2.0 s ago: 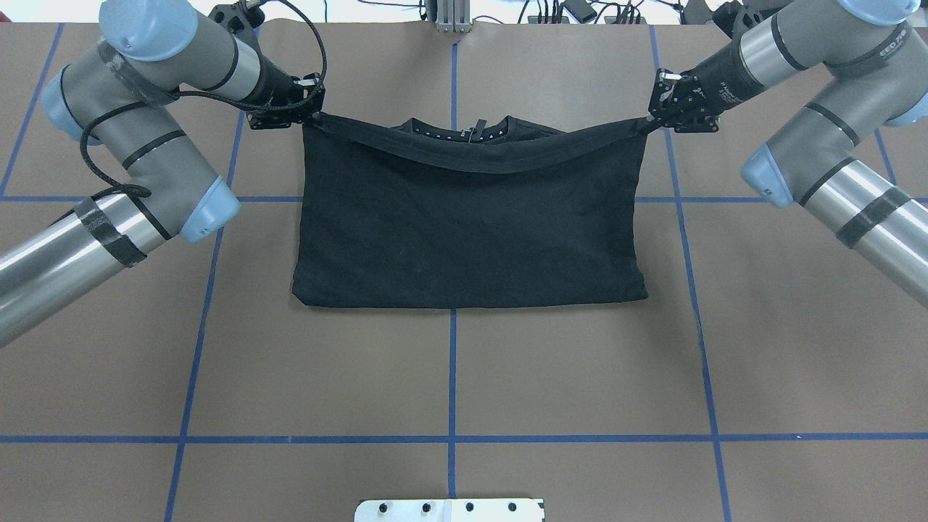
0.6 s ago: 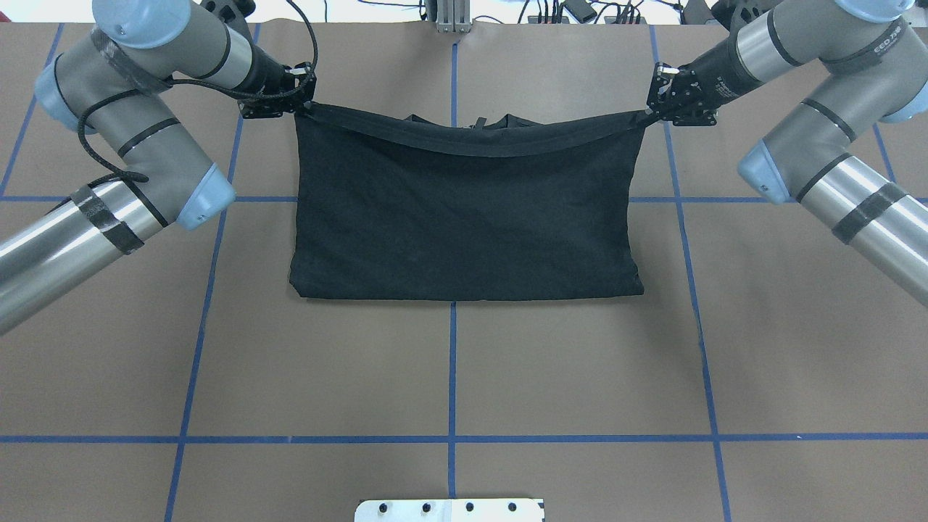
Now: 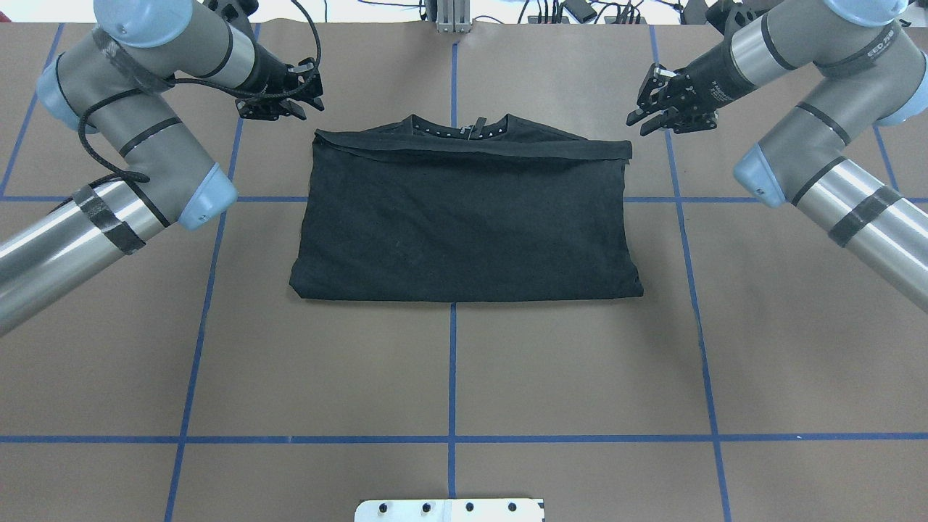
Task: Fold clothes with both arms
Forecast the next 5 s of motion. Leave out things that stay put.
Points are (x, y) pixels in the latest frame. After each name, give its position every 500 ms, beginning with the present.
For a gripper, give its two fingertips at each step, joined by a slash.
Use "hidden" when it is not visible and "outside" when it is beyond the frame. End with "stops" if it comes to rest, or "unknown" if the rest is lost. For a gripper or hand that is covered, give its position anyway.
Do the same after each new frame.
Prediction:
black t-shirt: (467, 215) (467, 215) (467, 215) (467, 215) (467, 215) (467, 215) (468, 219) (469, 231) (471, 244) (465, 275) (460, 306)
robot's left gripper: (305, 115)/(320, 107) (284, 117)/(329, 93) (281, 106)/(326, 82) (282, 95)/(328, 70) (283, 94)/(329, 67) (282, 94)/(329, 68) (282, 95)/(328, 68) (279, 90)/(326, 64) (273, 81)/(319, 53) (270, 75)/(316, 47) (269, 74)/(316, 46)
robot's right gripper: (630, 123)/(638, 129) (627, 110)/(665, 139) (622, 169)/(661, 195) (600, 250)/(641, 270) (598, 265)/(640, 284) (595, 268)/(636, 286) (603, 272)/(625, 282) (610, 287)/(612, 288) (597, 352)/(599, 353) (515, 432)/(518, 433) (473, 479)/(477, 480)

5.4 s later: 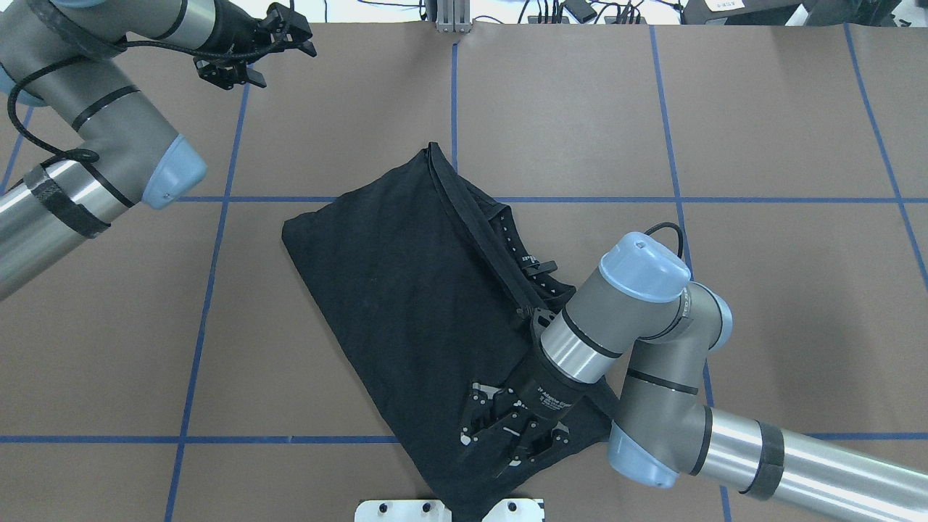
black t-shirt: (455, 329) (455, 329) (455, 329) (455, 329) (455, 329) (455, 329) (456, 329) (452, 318) (442, 290) (436, 270) (432, 262)
robot's left gripper: (266, 82)/(312, 54) (268, 155)/(315, 132) (286, 216)/(332, 199) (271, 235)/(317, 219) (276, 243)/(321, 229) (284, 244)/(319, 232) (303, 237)/(310, 235) (304, 214)/(306, 213) (332, 154)/(334, 154) (359, 109)/(360, 108) (363, 91)/(370, 88)
robot's right gripper: (460, 456)/(489, 469) (489, 303)/(540, 339) (534, 189)/(577, 230) (543, 164)/(583, 206) (544, 162)/(584, 204) (543, 161)/(583, 203) (543, 162)/(583, 204) (546, 163)/(586, 205) (552, 165)/(592, 206) (560, 159)/(599, 201) (569, 165)/(608, 204)

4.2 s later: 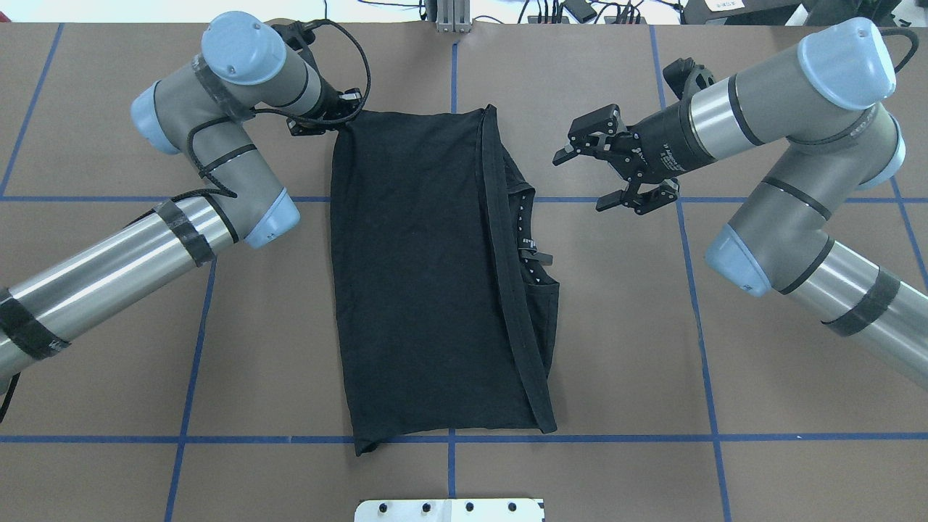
black t-shirt: (438, 274) (434, 266) (430, 257) (429, 255) (429, 255) (429, 255) (429, 255) (429, 255) (429, 255) (438, 254) (449, 252)
robot's left gripper: (346, 128)/(348, 127) (367, 99)/(369, 98) (346, 72)/(368, 64) (294, 83)/(340, 66) (221, 126)/(273, 114) (179, 151)/(233, 144) (173, 155)/(227, 148) stops
robot's right gripper: (556, 162)/(595, 204) (565, 160)/(604, 201) (568, 167)/(608, 205) (543, 182)/(584, 215) (521, 228)/(572, 242) (491, 332)/(549, 323) (477, 365)/(532, 347) (487, 365)/(539, 345) (495, 363)/(546, 342) (501, 361)/(548, 341) (534, 346)/(562, 333)

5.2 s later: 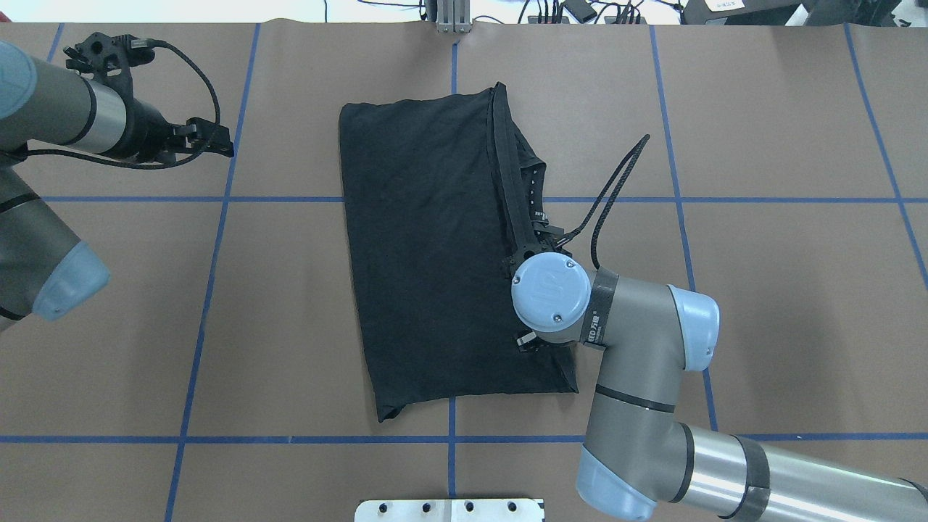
black t-shirt: (454, 251) (456, 251) (458, 251) (460, 251) (460, 251) (460, 251) (460, 251) (460, 251) (461, 251) (468, 254) (483, 263)
robot's right gripper: (549, 340)/(577, 327) (556, 328)/(589, 313) (581, 317)/(614, 301) (588, 301)/(621, 285) (560, 330)/(592, 313) (553, 351)/(580, 335) (555, 358)/(577, 344) (570, 341)/(577, 336) (581, 331)/(581, 330) (605, 333)/(605, 332) (632, 344)/(632, 344)

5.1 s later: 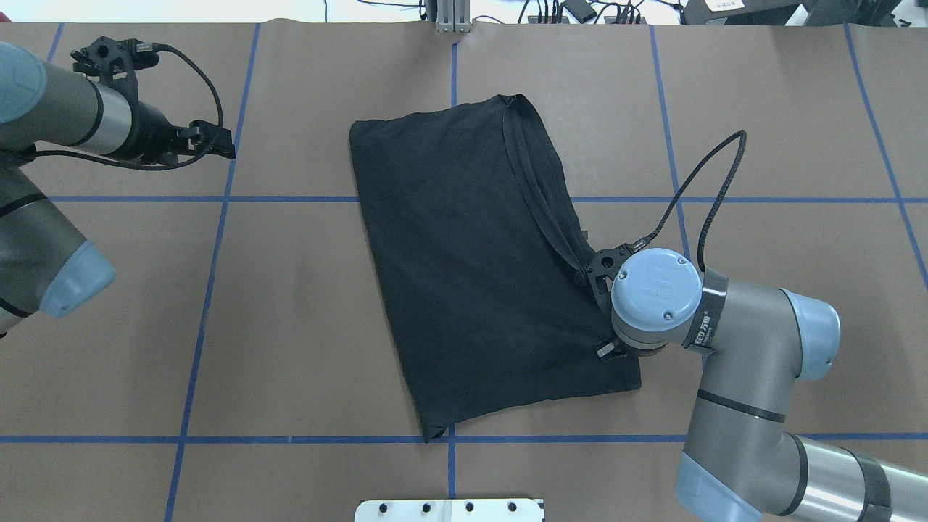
robot's left gripper: (179, 161)/(232, 154) (181, 158)/(234, 151) (183, 152)/(237, 146) (186, 144)/(240, 137) (189, 139)/(244, 133) (192, 138)/(246, 132) stops
robot's right gripper: (632, 345)/(633, 345) (590, 339)/(621, 322) (546, 312)/(596, 284) (545, 278)/(589, 248) (554, 272)/(596, 243) (554, 279)/(597, 249) (566, 285)/(609, 256) (571, 293)/(614, 264) (586, 280)/(628, 249) (624, 253)/(665, 221) (611, 232)/(653, 202)

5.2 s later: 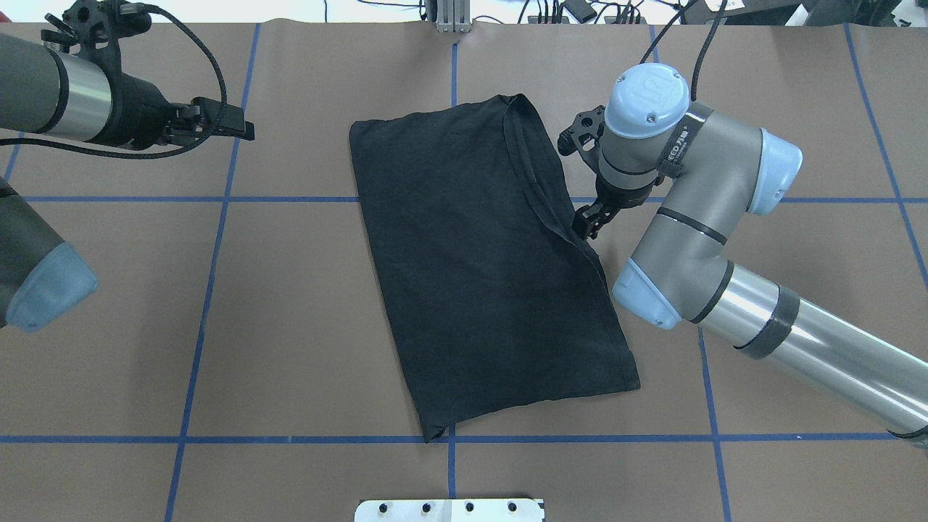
robot's right gripper: (592, 234)/(634, 203) (559, 235)/(600, 204) (553, 245)/(593, 213) (557, 250)/(596, 219) (578, 228)/(617, 198) (606, 186)/(647, 157) (550, 170)/(593, 142) (525, 171)/(567, 144) (518, 187)/(558, 160) (524, 190)/(564, 163) (542, 176)/(581, 148)

